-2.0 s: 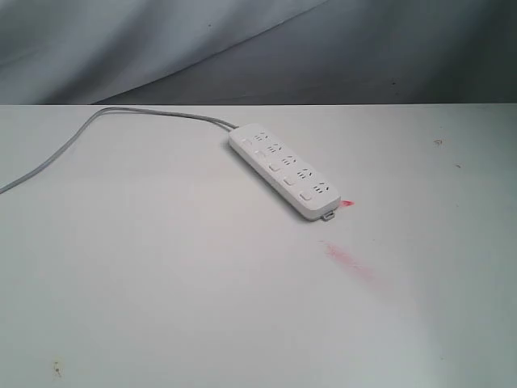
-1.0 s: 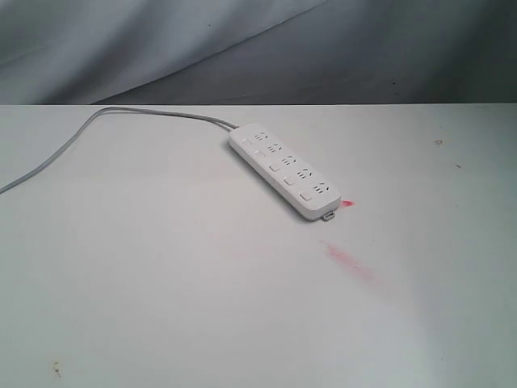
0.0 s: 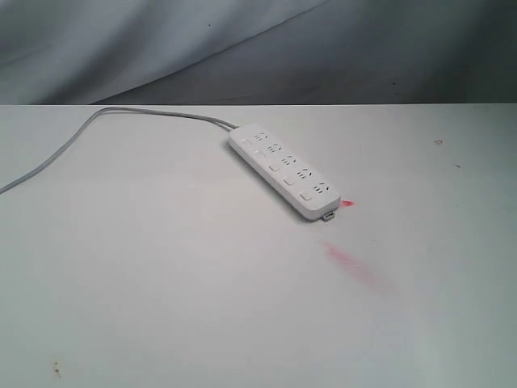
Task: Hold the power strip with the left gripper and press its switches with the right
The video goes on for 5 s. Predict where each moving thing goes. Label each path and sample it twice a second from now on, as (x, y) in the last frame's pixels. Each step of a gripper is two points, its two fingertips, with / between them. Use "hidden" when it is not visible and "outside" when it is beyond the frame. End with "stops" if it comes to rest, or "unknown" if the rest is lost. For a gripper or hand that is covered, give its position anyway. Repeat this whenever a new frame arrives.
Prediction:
robot's left gripper: outside outside outside outside (228, 107)/(228, 107) (258, 120)/(258, 120) (290, 130)/(290, 130) (294, 147)/(294, 147) stops
robot's right gripper: outside outside outside outside (399, 25)/(399, 25) (343, 79)/(343, 79) (341, 105)/(341, 105) (332, 120)/(332, 120) (308, 152)/(308, 152) (309, 179)/(309, 179) (304, 192)/(304, 192)

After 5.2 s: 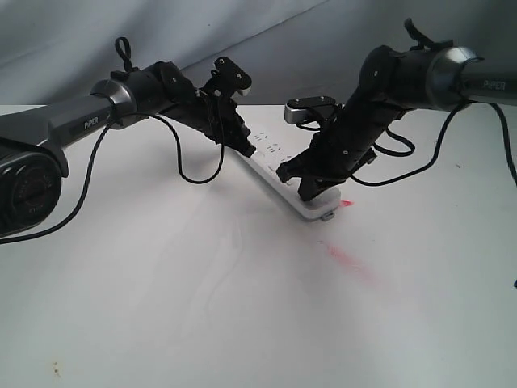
robot's right gripper: (304, 195)/(304, 195) (303, 196)/(303, 196) (306, 201)/(306, 201) (307, 207)/(307, 207) (308, 207)/(308, 207) (306, 184)/(306, 184) (288, 156)/(288, 156) (286, 177)/(286, 177) (288, 182)/(288, 182) (289, 190)/(289, 190) (291, 195)/(291, 195)

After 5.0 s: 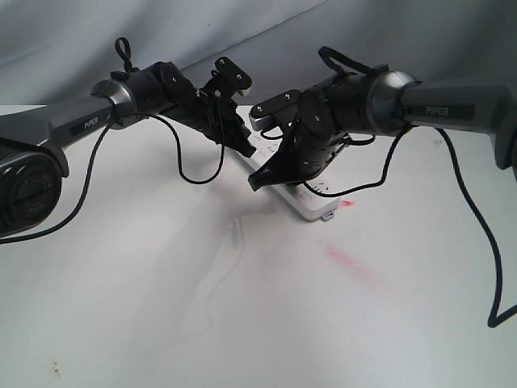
robot's right gripper: (291, 195)/(291, 195) (289, 199)/(289, 199) (293, 205)/(293, 205) (301, 189)/(301, 189) (297, 172)/(297, 172) (291, 190)/(291, 190) (291, 197)/(291, 197) (289, 189)/(289, 189) (279, 156)/(279, 156) (280, 171)/(280, 171) (275, 176)/(275, 176)

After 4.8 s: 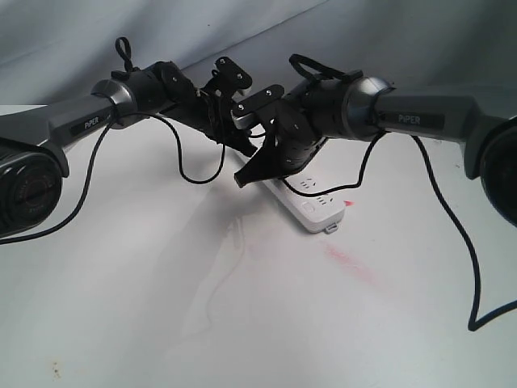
white power strip: (288, 179) (286, 180) (282, 185) (281, 188) stops
robot's left gripper: (296, 148)/(296, 148) (296, 148)/(296, 148) (296, 149)/(296, 149) (296, 149)/(296, 149) (299, 150)/(299, 150) (228, 76)/(228, 76) outside outside outside outside outside
robot's right gripper: (275, 171)/(275, 171) (272, 189)/(272, 189) (264, 196)/(264, 196) (270, 169)/(270, 169) (318, 149)/(318, 149) (446, 95)/(446, 95) outside outside outside outside outside

